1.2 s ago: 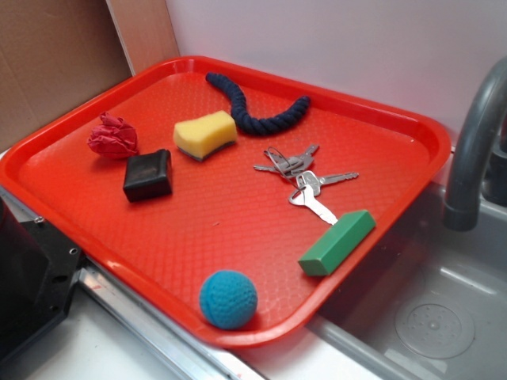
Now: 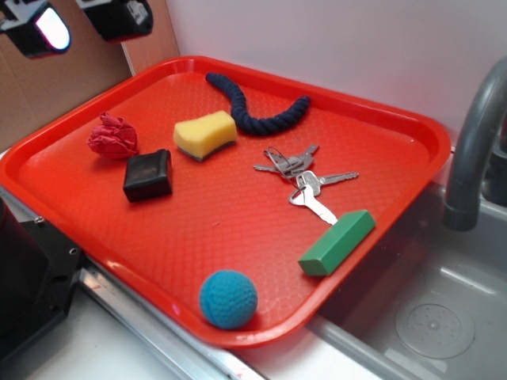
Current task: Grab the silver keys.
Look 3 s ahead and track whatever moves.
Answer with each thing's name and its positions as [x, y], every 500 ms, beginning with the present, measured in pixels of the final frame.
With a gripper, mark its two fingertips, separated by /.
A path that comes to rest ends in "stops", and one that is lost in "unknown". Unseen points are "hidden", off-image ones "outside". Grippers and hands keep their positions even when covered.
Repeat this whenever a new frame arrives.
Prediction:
silver keys on a ring: [303, 177] [303, 177] [303, 177] [300, 186] [297, 194] [224, 143] [149, 63]
robot's right gripper: [73, 53]/[137, 37] [142, 83]/[210, 75] [225, 152]/[291, 142] [265, 176]/[314, 171] [259, 197]/[280, 196] [231, 121]/[247, 123] [129, 32]/[139, 35]

